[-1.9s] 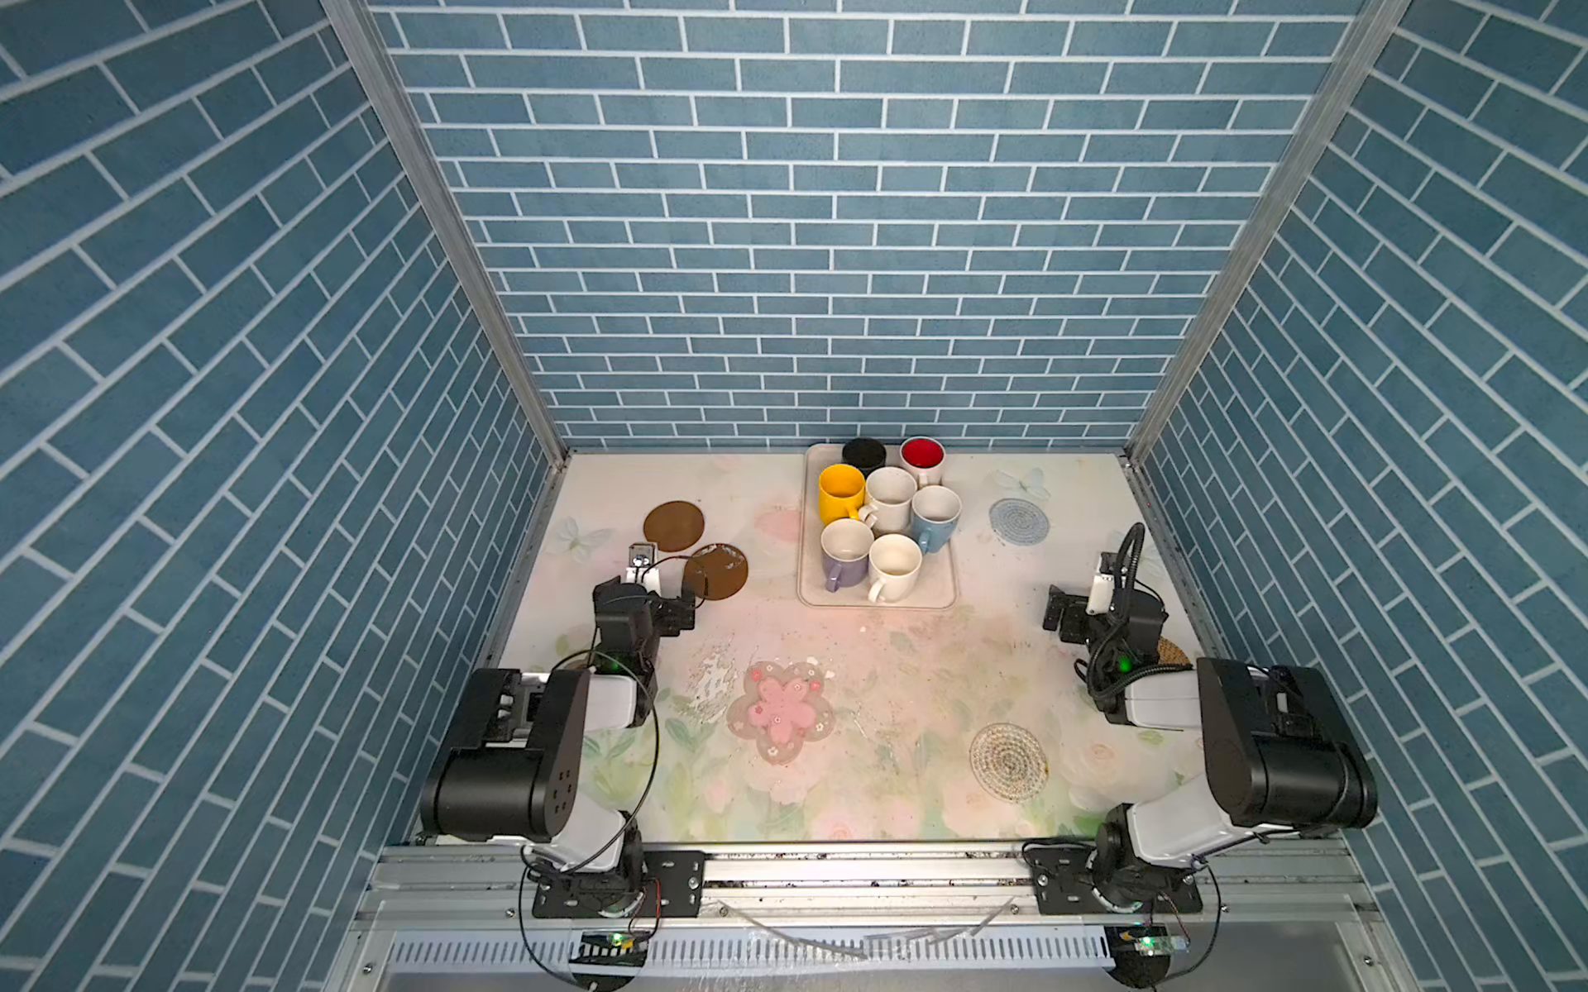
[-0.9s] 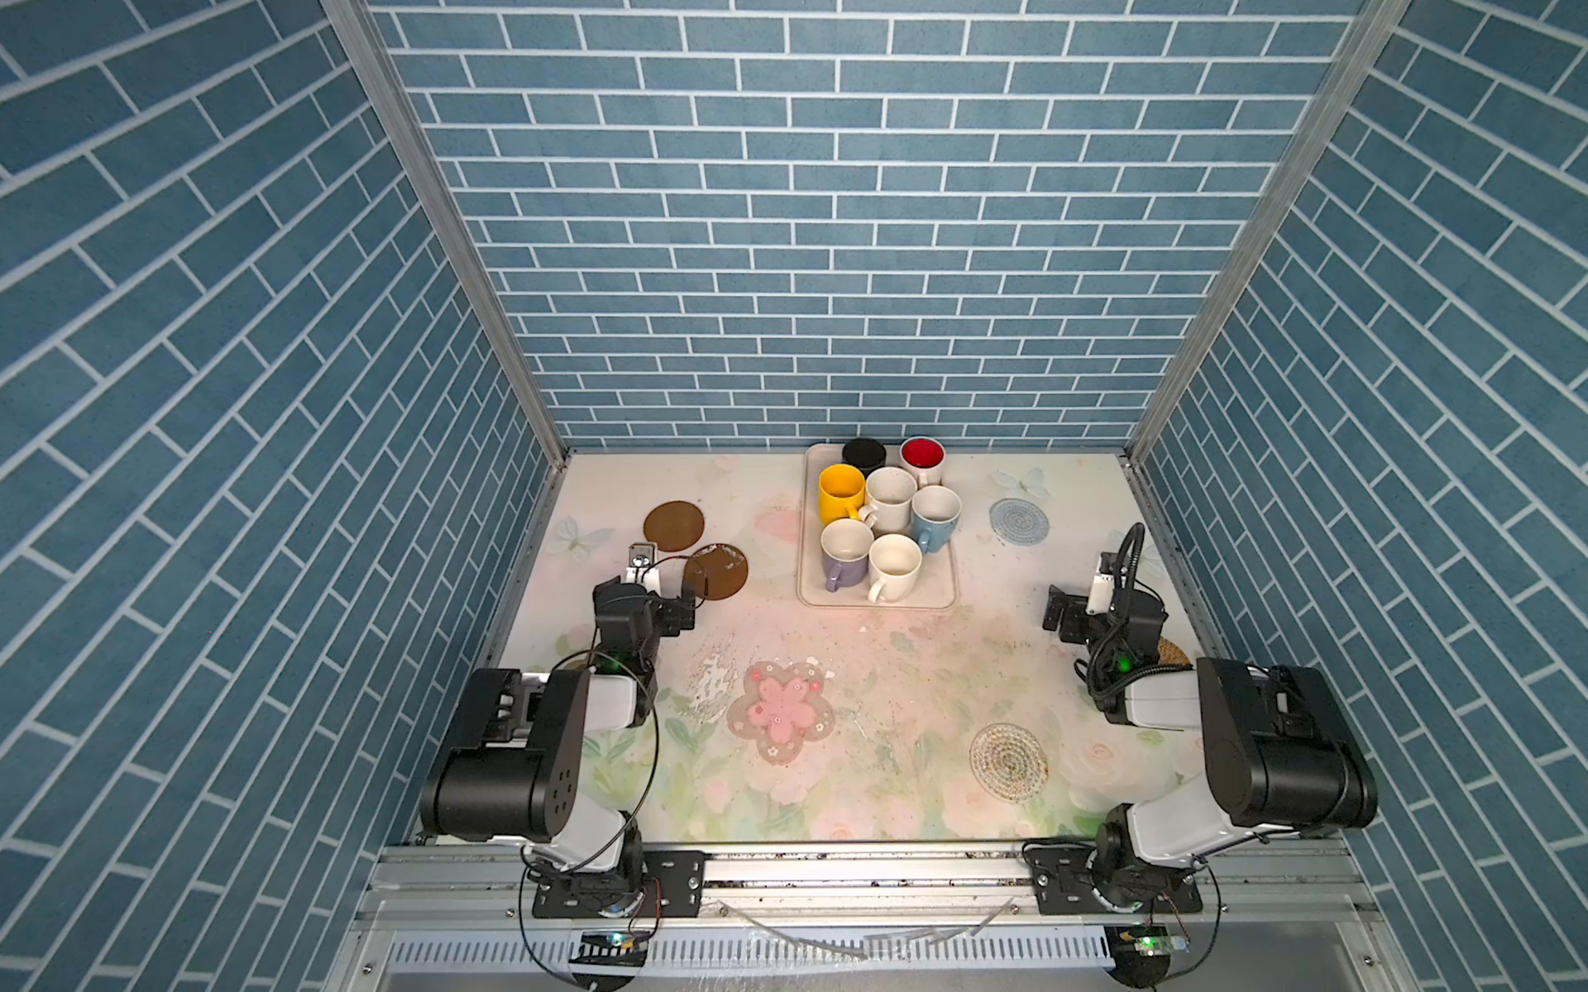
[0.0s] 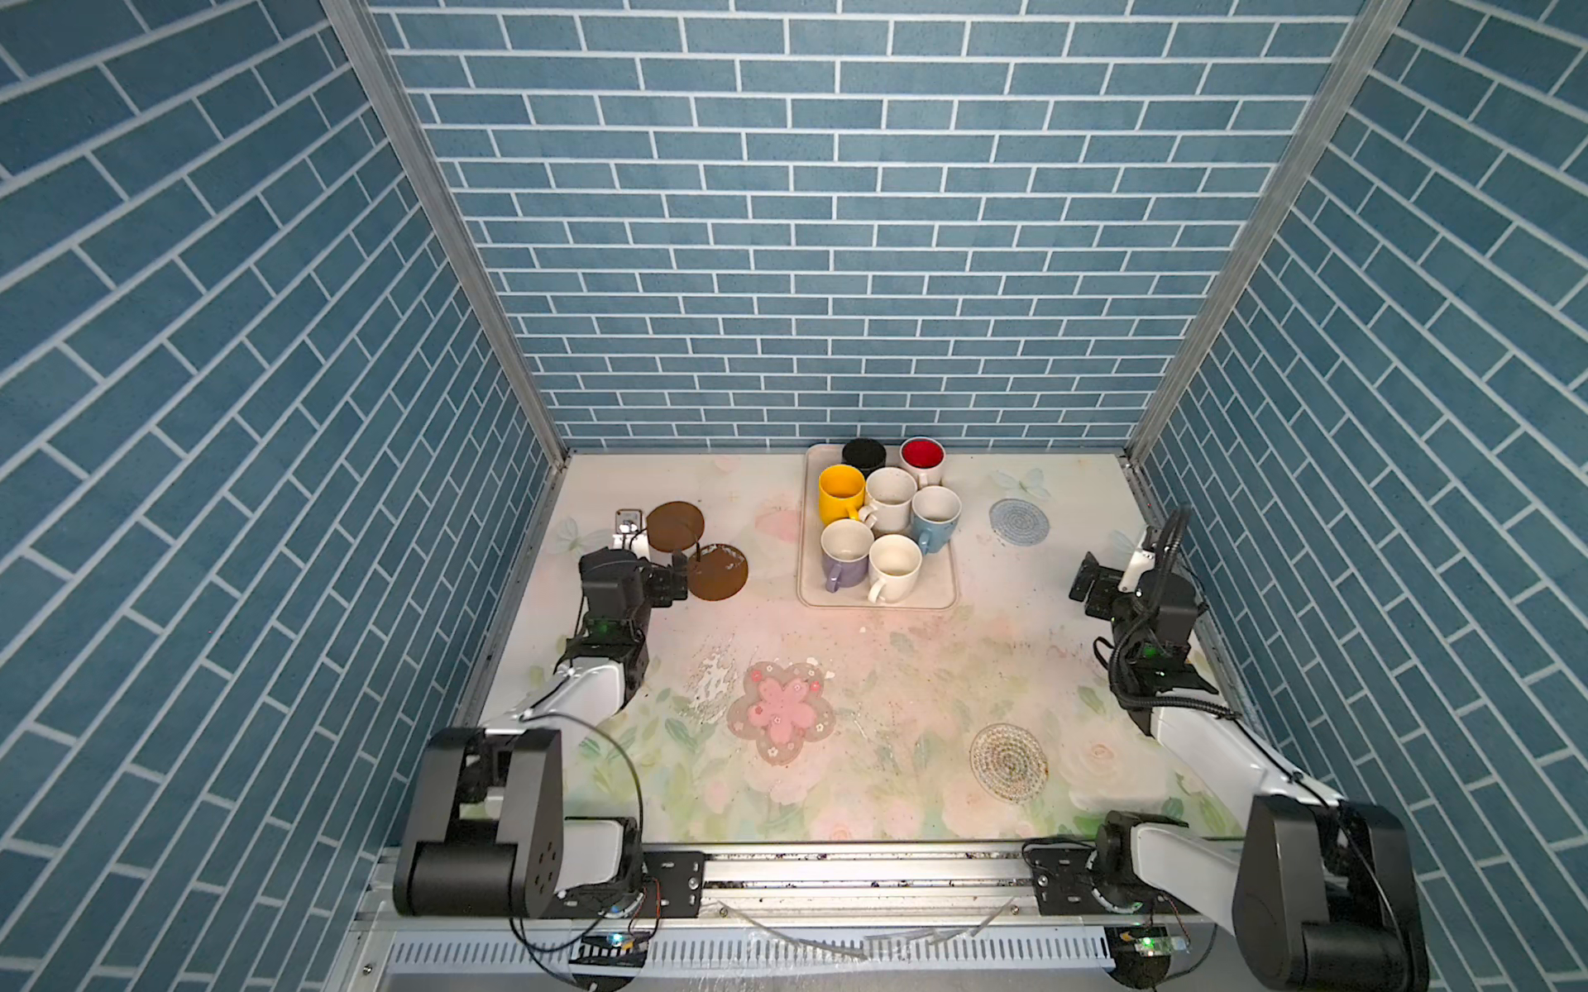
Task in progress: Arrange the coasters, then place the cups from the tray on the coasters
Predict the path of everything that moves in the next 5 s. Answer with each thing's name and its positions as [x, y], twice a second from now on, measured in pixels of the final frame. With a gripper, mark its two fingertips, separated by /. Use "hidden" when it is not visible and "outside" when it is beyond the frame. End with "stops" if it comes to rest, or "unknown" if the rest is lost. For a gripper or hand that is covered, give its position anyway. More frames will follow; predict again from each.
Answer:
cream woven round coaster: [1007, 759] [1007, 759] [1007, 759] [1007, 759] [1004, 756] [989, 745] [935, 715] [898, 703] [881, 697] stops
robot's left gripper: [614, 548]/[676, 548] [627, 529]/[695, 526] [696, 575]/[762, 576] [715, 597]/[777, 595] [717, 602]/[778, 597] [716, 614]/[776, 607] [711, 638]/[770, 629] [711, 655]/[761, 647] [708, 681]/[758, 674] [720, 705]/[763, 700] [750, 704]/[785, 701]
robot's right gripper: [1089, 556]/[1156, 573] [1101, 553]/[1162, 573] [1049, 635]/[1093, 651] [1028, 705]/[1030, 706] [1012, 744]/[1014, 745] [979, 749]/[980, 749] [918, 708]/[920, 708] [870, 695]/[872, 695] [863, 677]/[888, 679] [872, 666]/[904, 666] [886, 662]/[918, 662]

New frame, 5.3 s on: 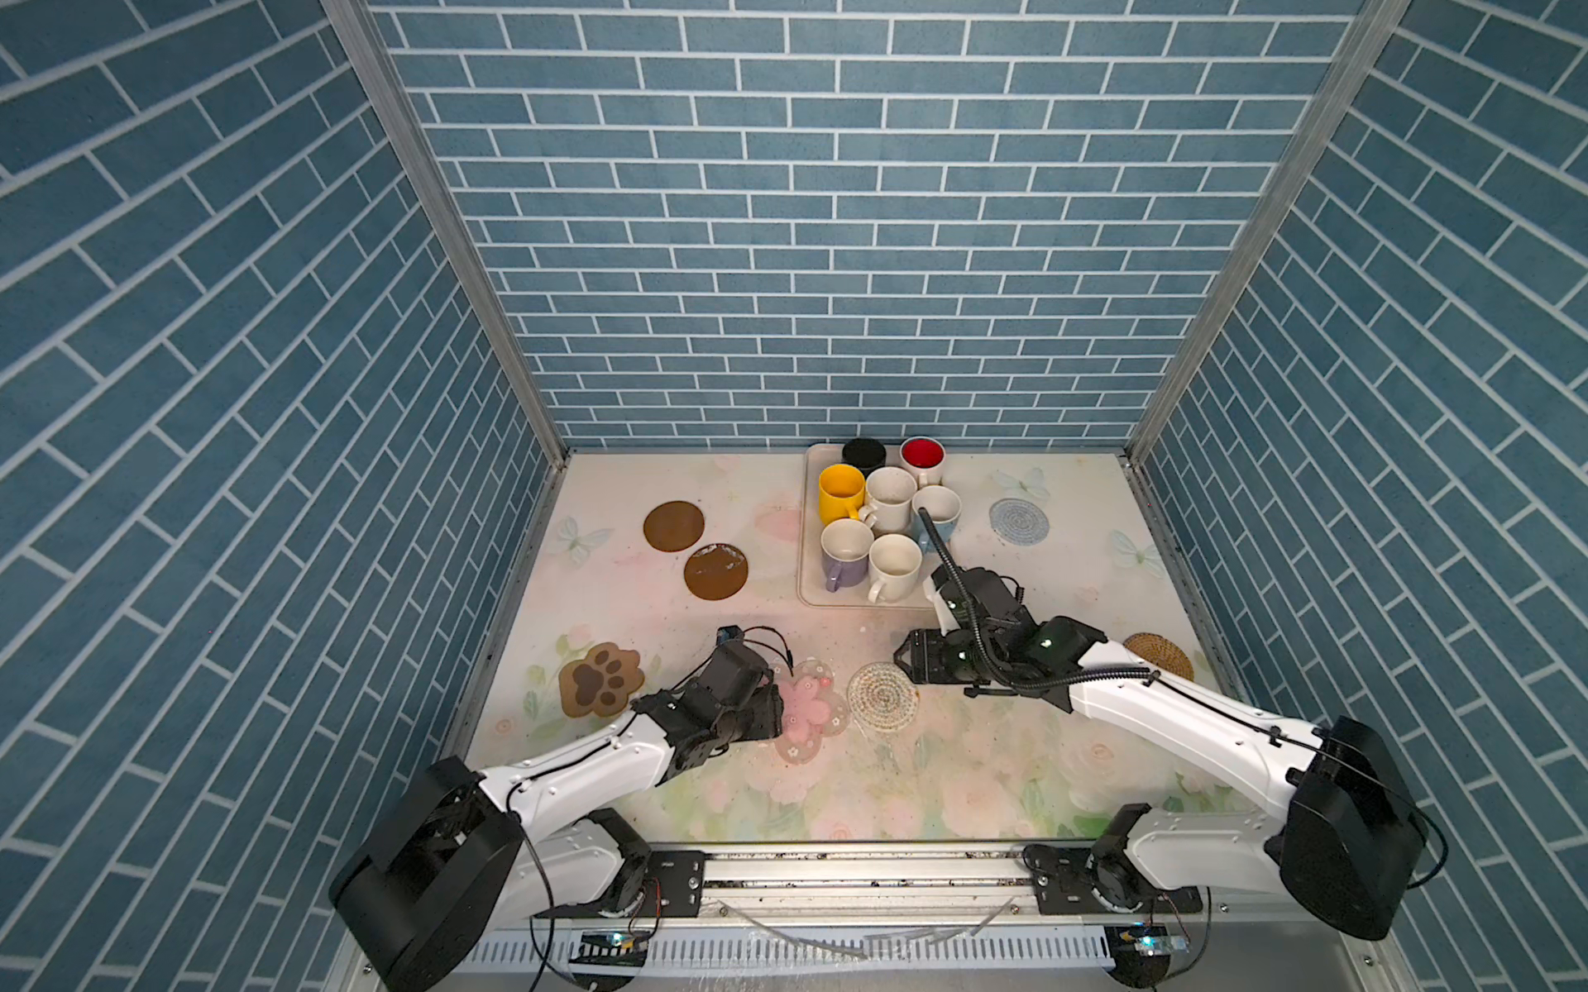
blue round coaster: [1017, 521] [1017, 521] [1017, 521] [1017, 521] [1017, 521] [1016, 527] [1013, 550] [1000, 599] [974, 652] [959, 693] [958, 707]
robot's left gripper: [748, 708]/[785, 704] [737, 649]/[797, 648] [743, 586]/[807, 583] [750, 594]/[811, 597] [740, 593]/[805, 597] [725, 604]/[791, 609] [712, 621]/[779, 625] [712, 634]/[778, 639] stops
robot's right gripper: [896, 657]/[928, 658] [986, 606]/[1016, 616] [1044, 552]/[1058, 562] [1041, 508]/[1042, 509] [1026, 520]/[1027, 521] [1023, 519]/[1024, 520] [1019, 552]/[1021, 553] [1009, 598]/[1011, 599] [980, 656]/[982, 656] [959, 699]/[961, 699] [974, 707]/[976, 707]

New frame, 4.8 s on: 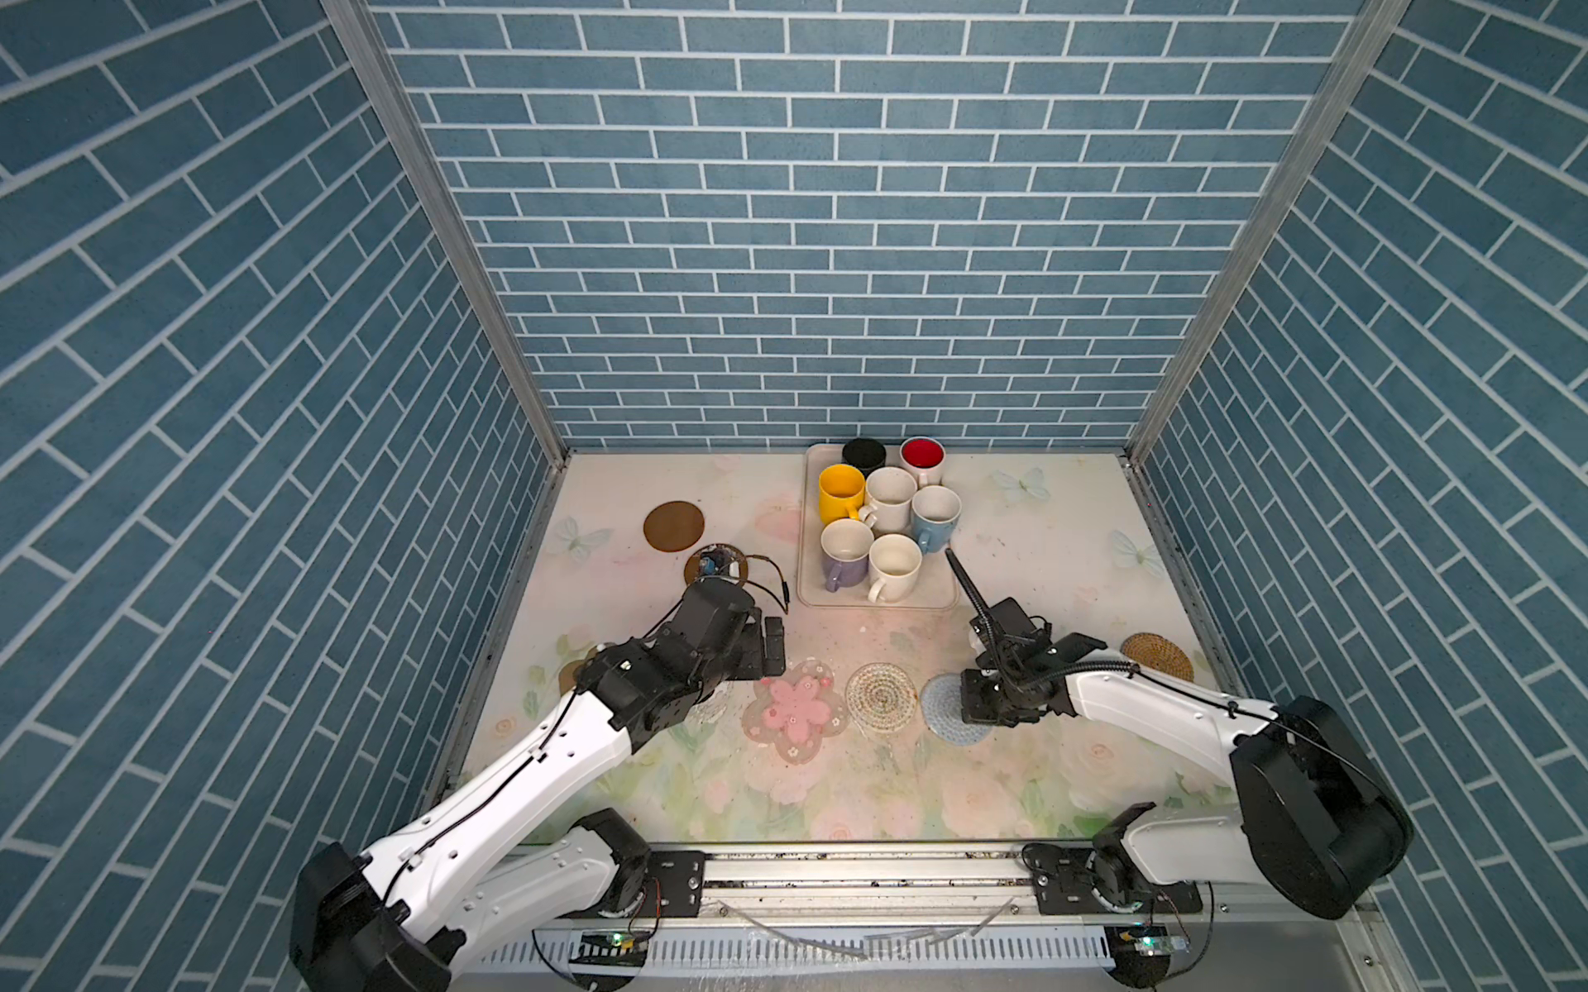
tan rattan coaster: [1156, 662] [1156, 662] hidden hidden [1155, 660] [1144, 647] [1094, 635] [1058, 652] [1042, 682] stops
robot's left gripper: [721, 635]/[784, 633] [732, 624]/[794, 623] [784, 606]/[845, 611] [792, 627]/[852, 636] [790, 632]/[850, 641] [786, 625]/[846, 634] [784, 623]/[845, 633] [775, 619]/[836, 627] stops
robot's right gripper: [968, 711]/[970, 711] [977, 665]/[981, 665] [1076, 639]/[1078, 640] [1135, 663]/[1136, 664] [1149, 679]/[1151, 681] [1135, 667]/[1136, 669] [1079, 652]/[1080, 653] [1042, 679]/[1044, 681] [1034, 700]/[1036, 701] [1049, 674]/[1050, 675] [1040, 686]/[1041, 688]

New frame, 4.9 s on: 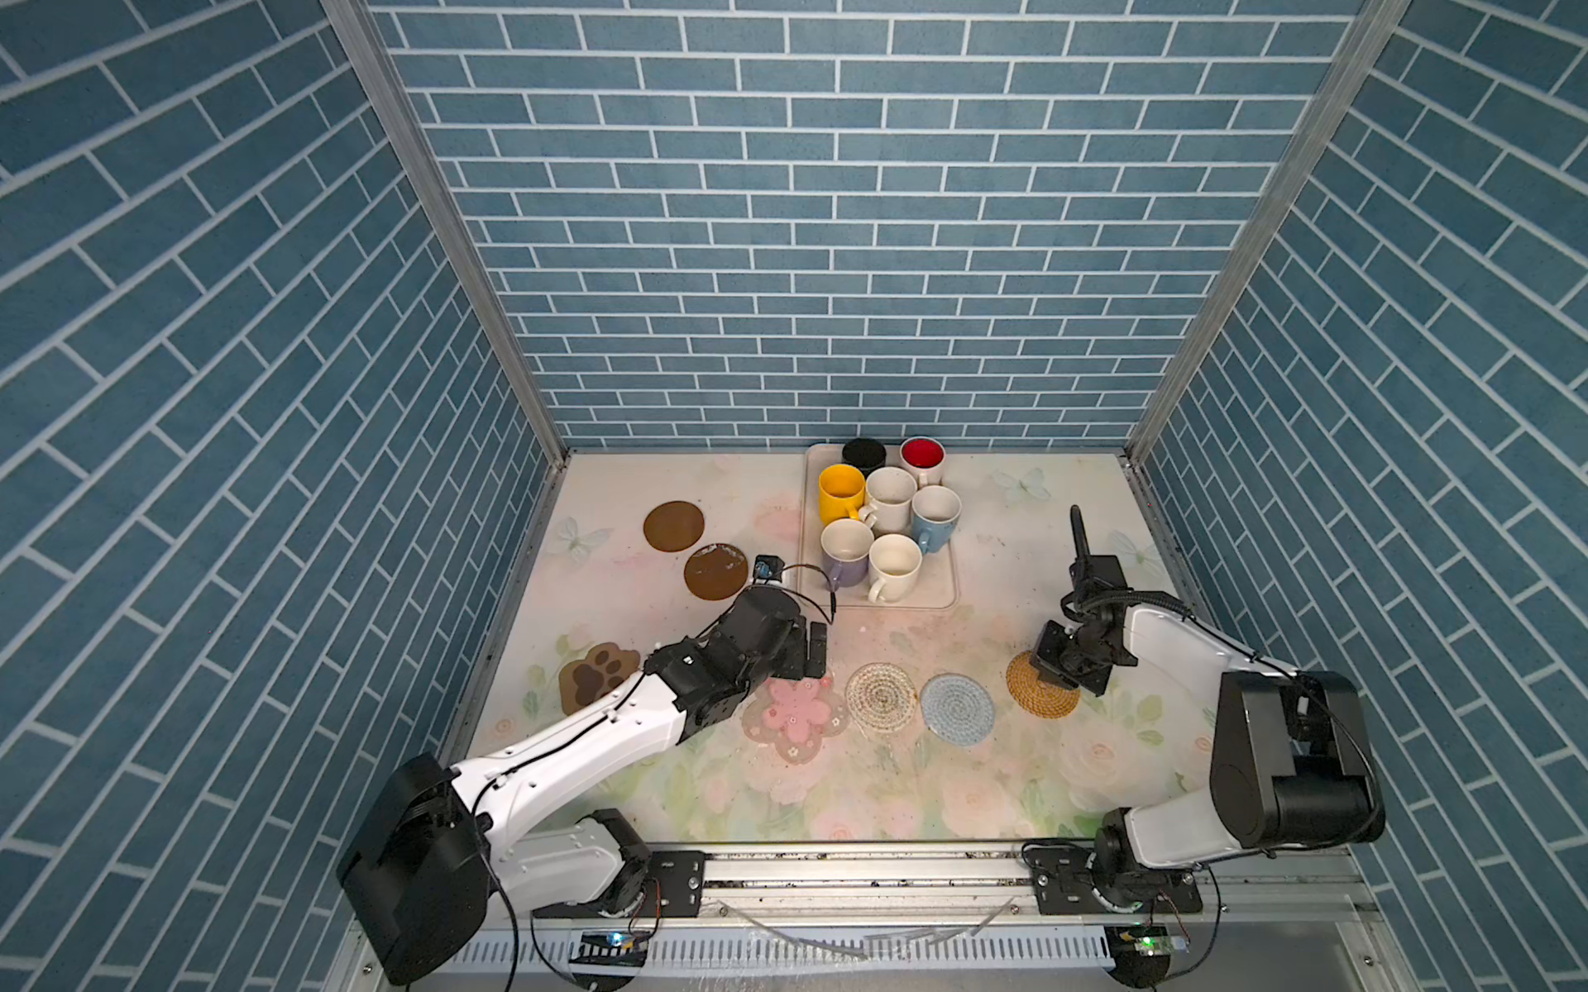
tan rattan coaster: [1042, 682] [1031, 689] [1027, 702] stops
scuffed brown round coaster: [715, 570] [715, 570] [715, 570] [715, 570] hidden hidden hidden [715, 570] [717, 576] [719, 585] [715, 607]
robot's left gripper: [765, 626]/[826, 633] [766, 628]/[826, 635] [765, 627]/[825, 634] [765, 628]/[825, 635] [729, 610]/[791, 606] [688, 561]/[748, 550] [701, 536]/[752, 529] [708, 528]/[746, 524] [708, 537]/[744, 533] [710, 545]/[743, 540] [699, 577]/[733, 571]
robot's right gripper: [1041, 677]/[1043, 678] [1028, 702]/[1030, 703] [1016, 717]/[1018, 718] [1027, 728]/[1029, 729] [1021, 660]/[1040, 666] [989, 597]/[1029, 607] [979, 590]/[1018, 596] [972, 593]/[1009, 598] [973, 596]/[1008, 601] [974, 603]/[1010, 608] [974, 610]/[1009, 615]

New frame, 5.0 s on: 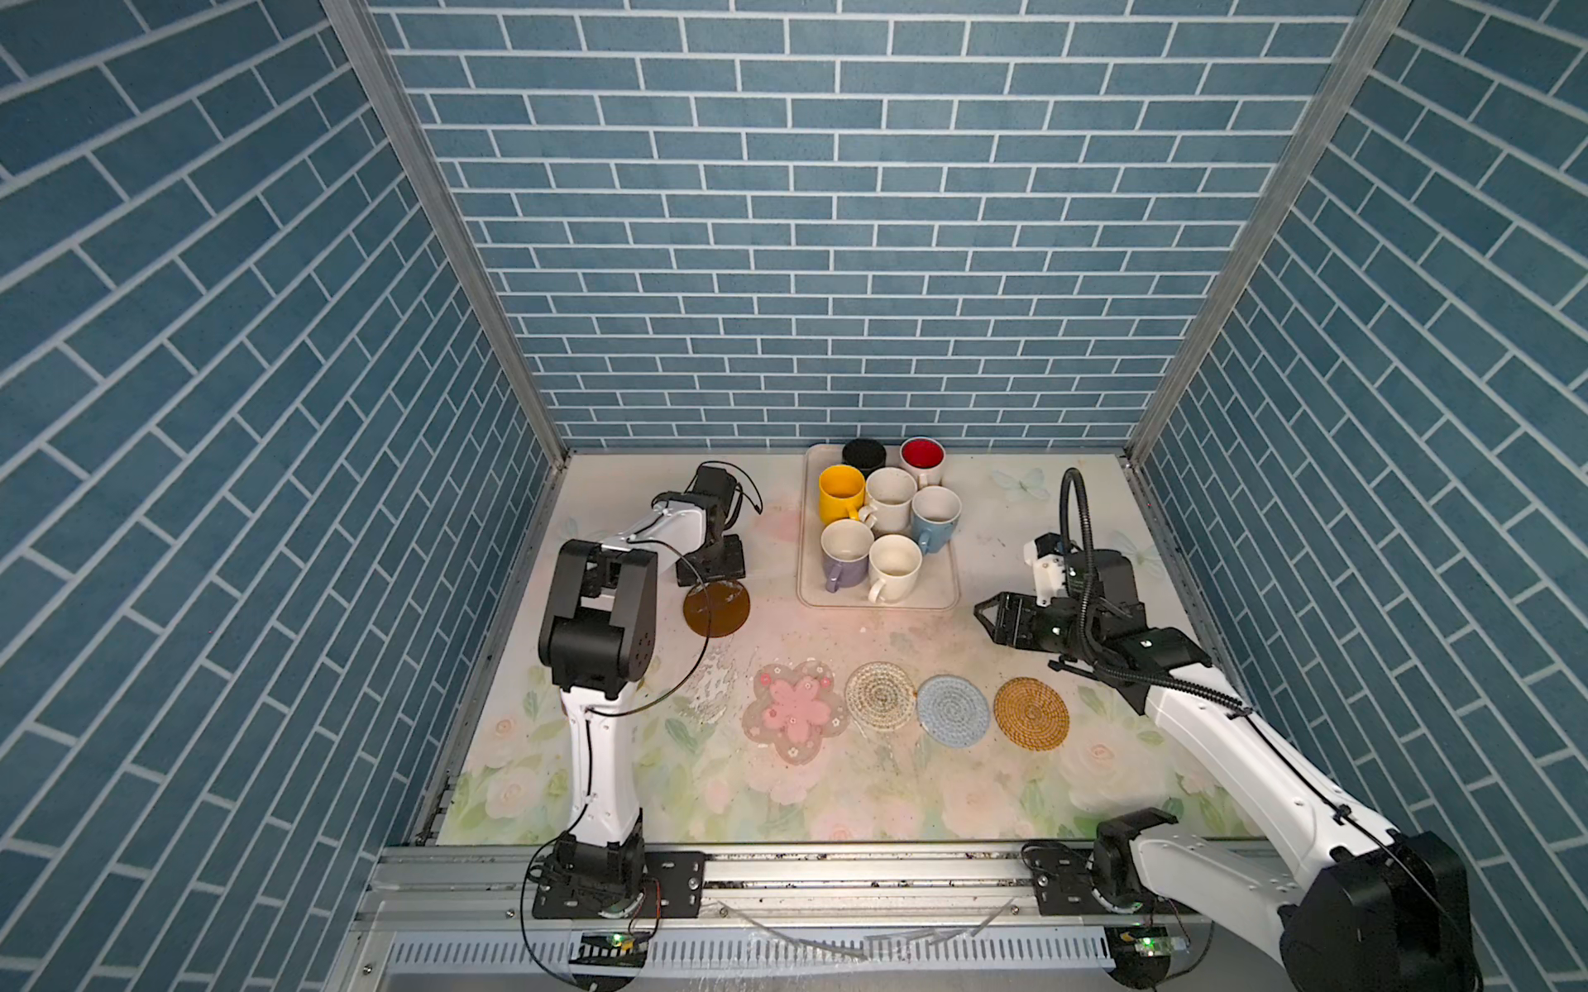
scuffed brown round coaster: [715, 605] [715, 636] [715, 667] [715, 694] stops
robot's left gripper: [700, 574]/[734, 568] [685, 617]/[719, 608] [683, 640]/[718, 630] [697, 657]/[733, 649] [674, 621]/[726, 608] [602, 622]/[658, 594] [557, 649]/[608, 612] [555, 654]/[595, 621] [564, 658]/[593, 633] [576, 668]/[604, 642] [589, 668]/[616, 642]
robot's right gripper: [975, 610]/[1010, 614] [953, 622]/[986, 624] [919, 641]/[951, 638] [915, 641]/[946, 639] [914, 639]/[945, 637] [908, 633]/[937, 628] [905, 643]/[930, 639] stops

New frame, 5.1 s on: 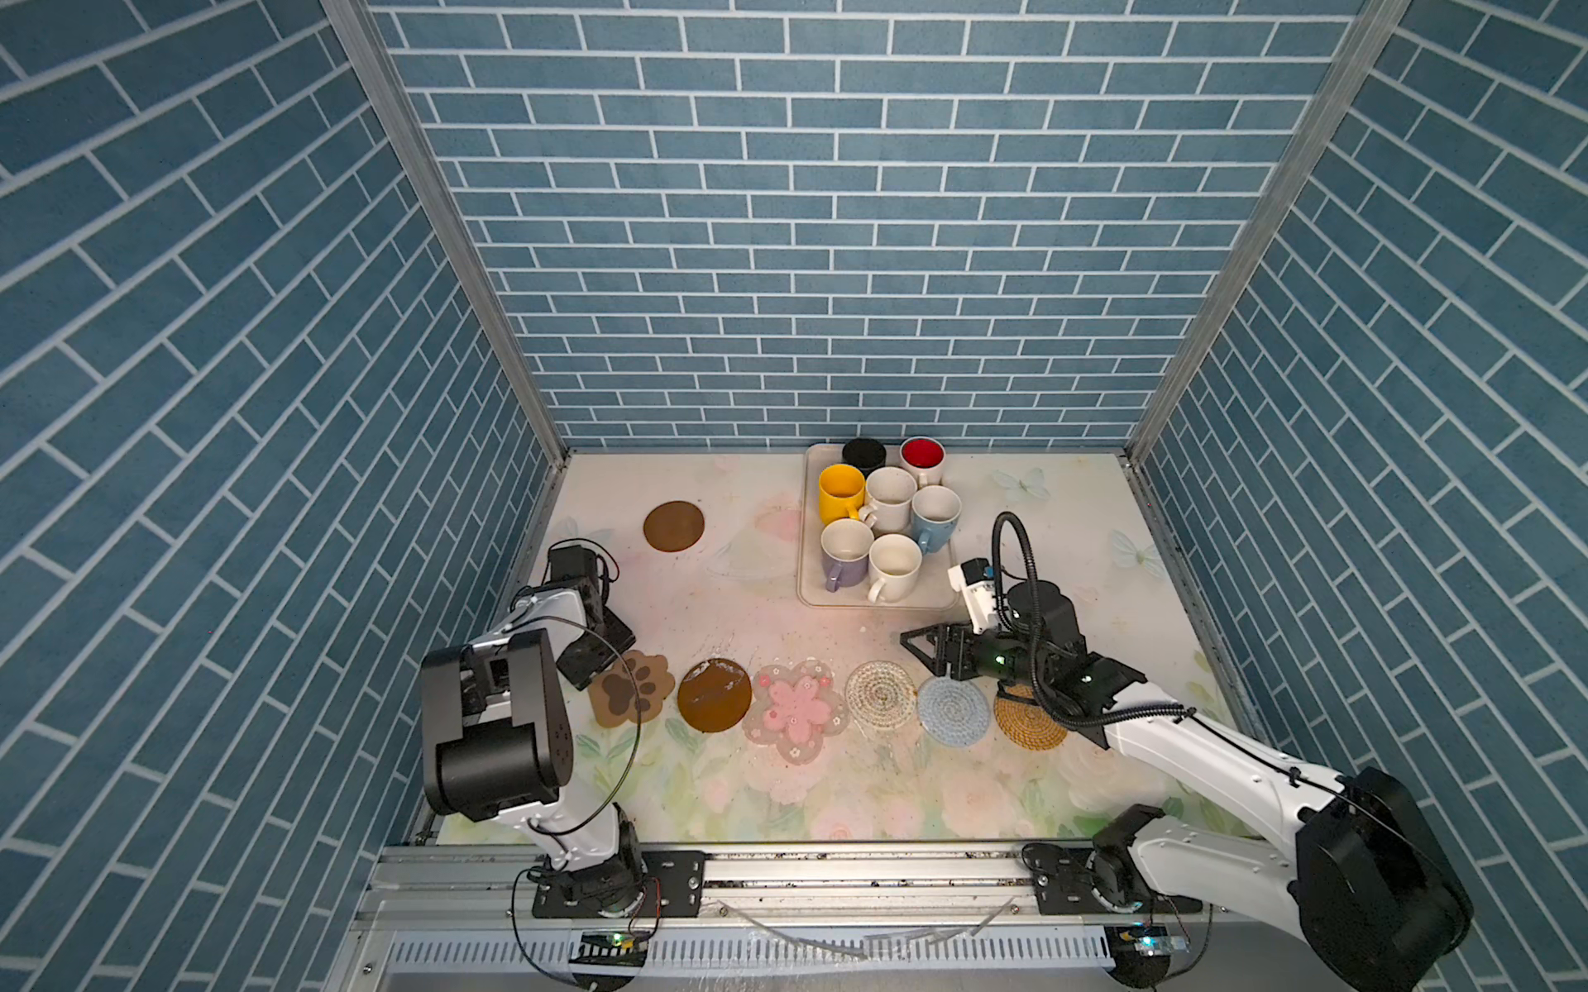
plain brown round coaster: [672, 526] [672, 526] [672, 526] [672, 526] [672, 526] [672, 526] [672, 526] [672, 526] [672, 526] [675, 536] [667, 563]
robot's left gripper: [593, 670]/[620, 644] [580, 648]/[620, 615] [589, 570]/[645, 548] [633, 501]/[682, 494] [673, 484]/[718, 487] [681, 485]/[724, 491] [682, 495]/[723, 502] [681, 494]/[720, 501] [670, 492]/[707, 497] [665, 503]/[701, 505] [658, 530]/[694, 532]
robot's right gripper: [901, 639]/[926, 636] [899, 642]/[923, 640] [874, 620]/[914, 614] [872, 610]/[917, 599] [880, 627]/[927, 613] [885, 627]/[930, 613] [885, 630]/[930, 616] [884, 637]/[929, 623] [878, 644]/[924, 630] stops

